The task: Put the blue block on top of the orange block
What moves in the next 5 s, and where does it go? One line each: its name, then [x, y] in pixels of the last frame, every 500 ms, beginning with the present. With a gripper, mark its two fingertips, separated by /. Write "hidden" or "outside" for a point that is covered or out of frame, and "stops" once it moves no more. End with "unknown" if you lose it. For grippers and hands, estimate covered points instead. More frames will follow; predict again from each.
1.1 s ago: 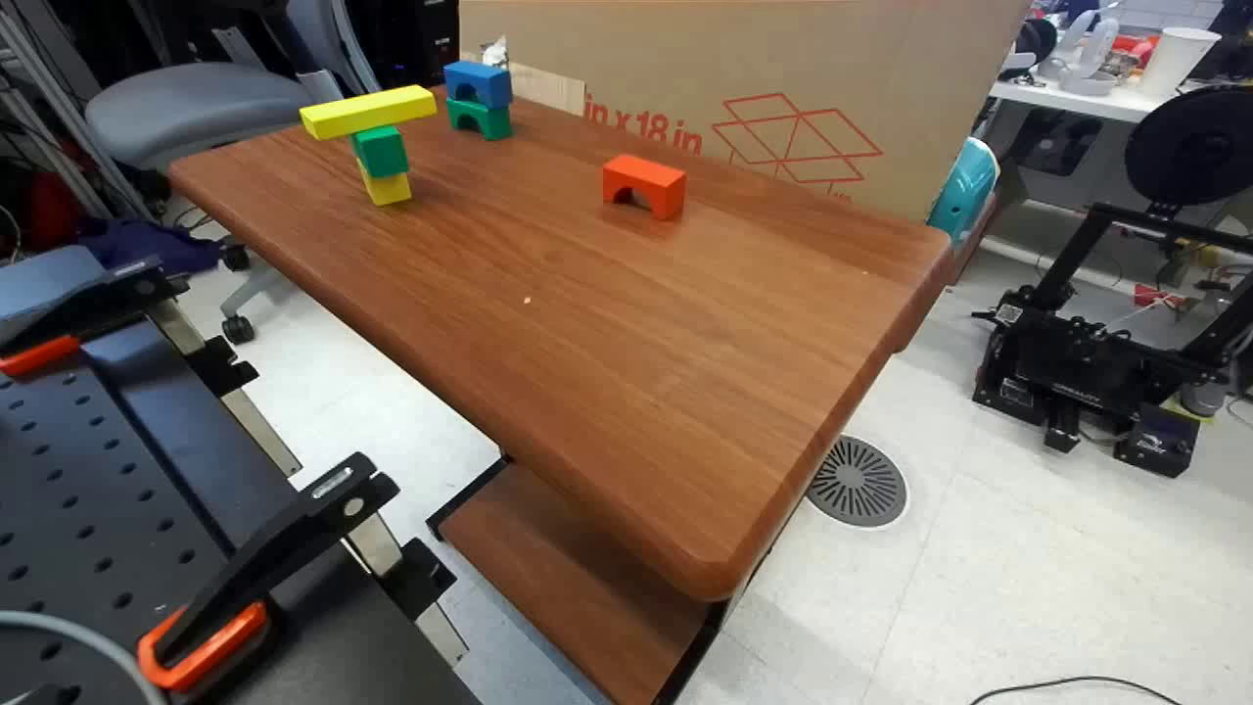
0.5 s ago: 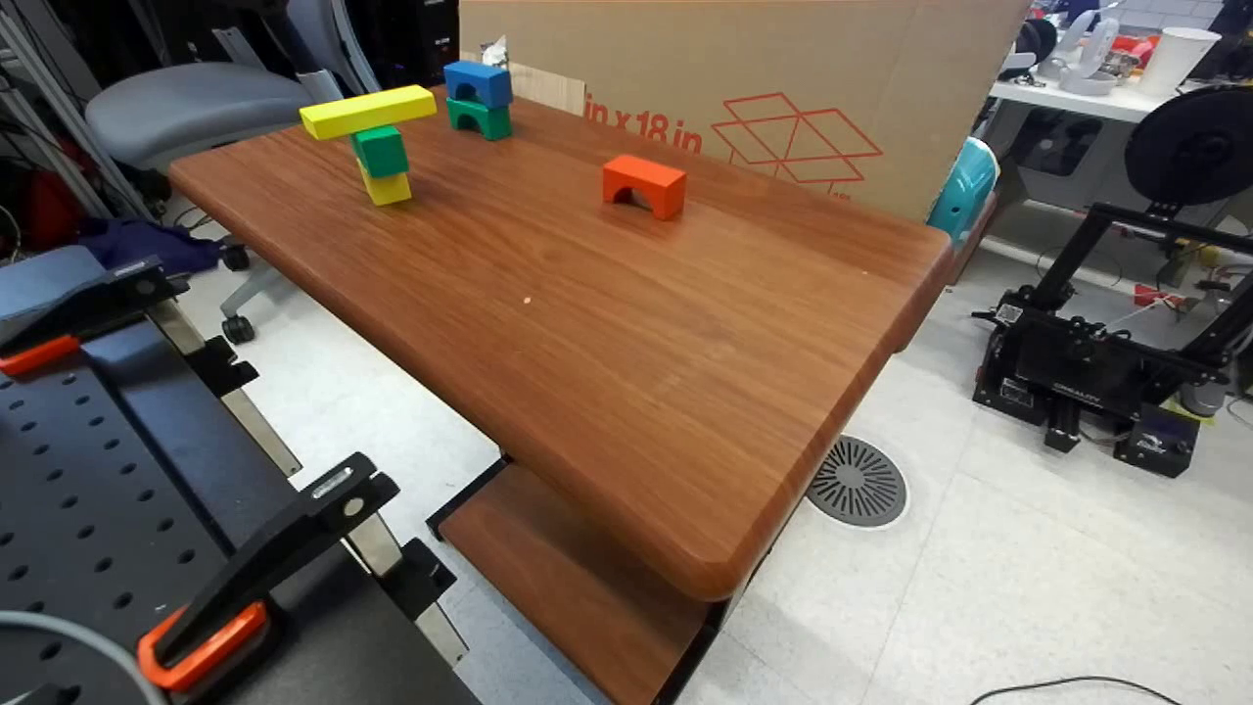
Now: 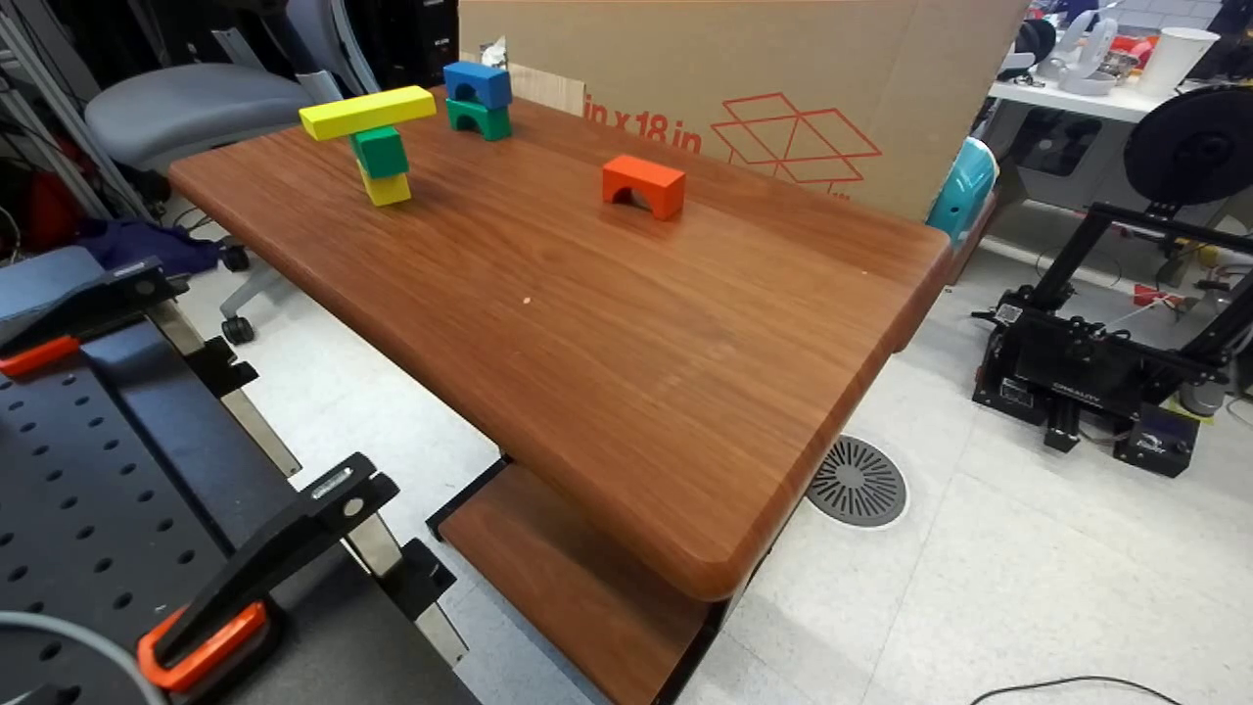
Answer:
blue arch block: [478, 84] [478, 84] [478, 84] [478, 84] [478, 84] [478, 84] [478, 84] [478, 84] [478, 84] [481, 83] [486, 60]
gripper: outside outside outside outside outside [493, 37]/[420, 24] [492, 56]/[422, 42] [498, 71]/[429, 58] [502, 83]/[434, 70] [503, 88]/[455, 80] [499, 68]/[450, 63]

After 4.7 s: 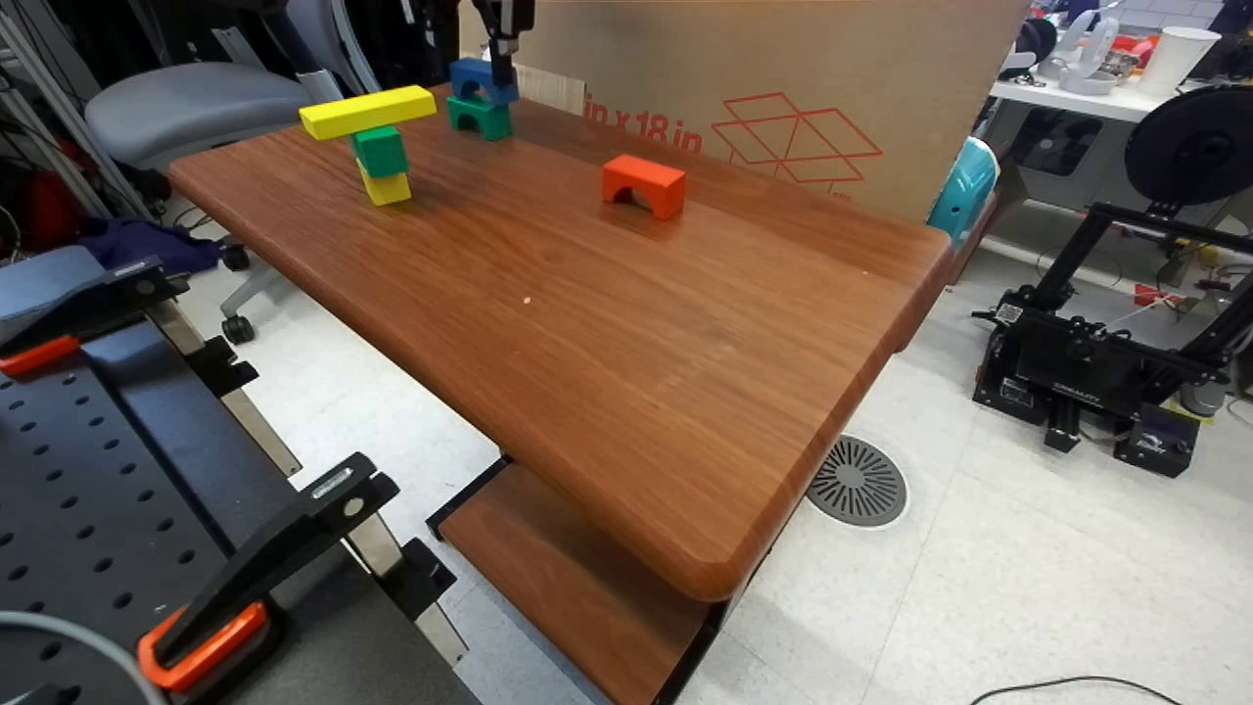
blue arch block: [484, 82] [489, 40] [532, 47] [598, 76] [629, 116] [637, 137] [644, 147] [640, 139] [639, 143] [638, 147] [646, 153]
gripper: [502, 84]/[454, 77] [506, 41]/[455, 37] [543, 31]/[483, 29] [629, 86]/[558, 77] [662, 126]/[590, 112] [664, 154]/[595, 138] [670, 157]/[605, 142] [668, 148]/[602, 135] [667, 151]/[601, 137] [665, 157]/[598, 143] [675, 163]/[607, 148]

